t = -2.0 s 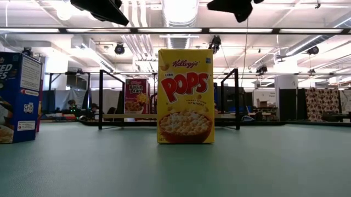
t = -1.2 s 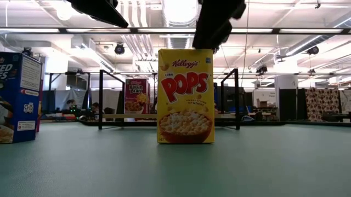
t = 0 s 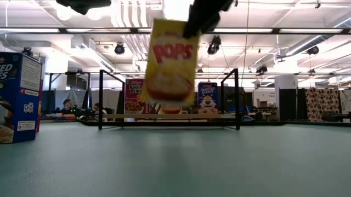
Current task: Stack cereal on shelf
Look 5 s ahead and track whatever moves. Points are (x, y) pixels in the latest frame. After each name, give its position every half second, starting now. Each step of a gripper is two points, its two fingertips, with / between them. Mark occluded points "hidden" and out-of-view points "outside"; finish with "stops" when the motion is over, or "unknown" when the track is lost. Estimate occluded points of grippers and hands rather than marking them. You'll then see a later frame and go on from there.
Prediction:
yellow Corn Pops cereal box: (171, 62) (166, 61) (167, 75) (167, 82) (168, 87) (169, 92) stops
robot's right gripper: (189, 38)/(187, 45) (177, 48)/(177, 50) (177, 63)/(178, 65) (171, 71)/(172, 71) (173, 79)/(174, 80) (175, 81)/(176, 81) (175, 81)/(176, 81) (175, 77)/(177, 78) (180, 62)/(182, 64) (182, 78)/(182, 78) (181, 81)/(181, 81)

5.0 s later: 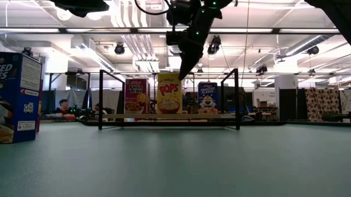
robot's right gripper: (181, 81)/(181, 81) (183, 83)/(183, 83) (184, 83)/(184, 83) (187, 73)/(187, 73) (187, 82)/(187, 82) (183, 85)/(183, 85) (184, 85)/(184, 85) (182, 83)/(182, 83) (165, 65)/(165, 65) (164, 76)/(164, 76) (166, 79)/(166, 79)

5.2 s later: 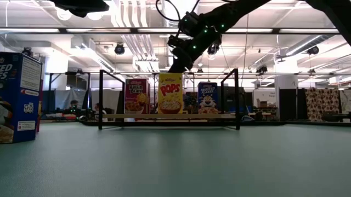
robot's left gripper: (108, 8)/(105, 6) (108, 8)/(105, 6) (108, 8)/(105, 6) (108, 8)/(105, 6) (108, 8)/(105, 6) (108, 8)/(105, 6) (108, 8)/(105, 6) (108, 8)/(105, 6) (108, 8)/(105, 6) outside outside
robot's right gripper: (167, 80)/(167, 80) (168, 80)/(168, 80) (174, 68)/(174, 68) (181, 75)/(181, 75) (174, 74)/(174, 74) (173, 81)/(173, 81) (175, 85)/(175, 85) (175, 84)/(175, 84) (173, 80)/(173, 80) (176, 61)/(176, 61) (197, 45)/(197, 45)

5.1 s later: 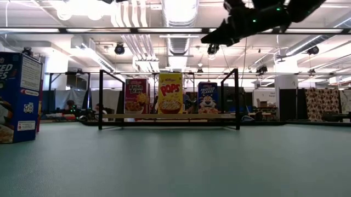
robot's left gripper: outside (169, 33)/(171, 33) (175, 57)/(175, 57) (173, 74)/(174, 74) (175, 78)/(176, 79) (173, 79)/(175, 79) (172, 84)/(174, 85) (173, 86)/(174, 88) (174, 86)/(174, 87) (173, 86)/(173, 87) (173, 83)/(173, 84)
robot's right gripper: (201, 42)/(201, 42) (214, 37)/(214, 37) (218, 37)/(218, 37) stops

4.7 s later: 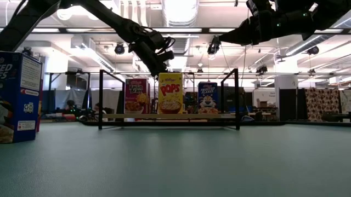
robot's left gripper: (173, 86)/(173, 88) (173, 76)/(173, 76) (174, 63)/(171, 60) (153, 69)/(152, 71) (158, 82)/(158, 83) (155, 91)/(155, 91) (146, 71)/(146, 71) (120, 44)/(120, 44) (84, 44)/(79, 39) (24, 53)/outside (3, 73)/outside
robot's right gripper: (218, 39)/(218, 39) (218, 39)/(218, 39) (218, 39)/(218, 39) (218, 39)/(218, 39) (218, 38)/(218, 38) (218, 39)/(218, 39) (218, 38)/(218, 38) (217, 35)/(217, 35) (230, 12)/(230, 13) outside outside

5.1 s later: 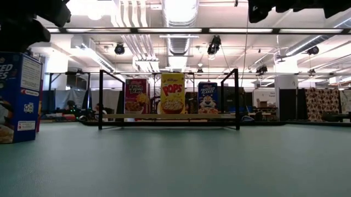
blue Frosted Flakes cereal box: (10, 97) (16, 95) (21, 93) (94, 47) (181, 11) (197, 36) (201, 63) (206, 81) (205, 89) (199, 92) (198, 93)
robot's left gripper: (5, 75)/outside (6, 70)/outside (14, 73)/outside (83, 33)/(78, 30) (165, 2)/outside (184, 26)/(186, 26) (194, 52)/(195, 53) (200, 70)/(200, 71) (204, 72)/(205, 74) (205, 61)/(207, 62) (202, 18)/(203, 14)

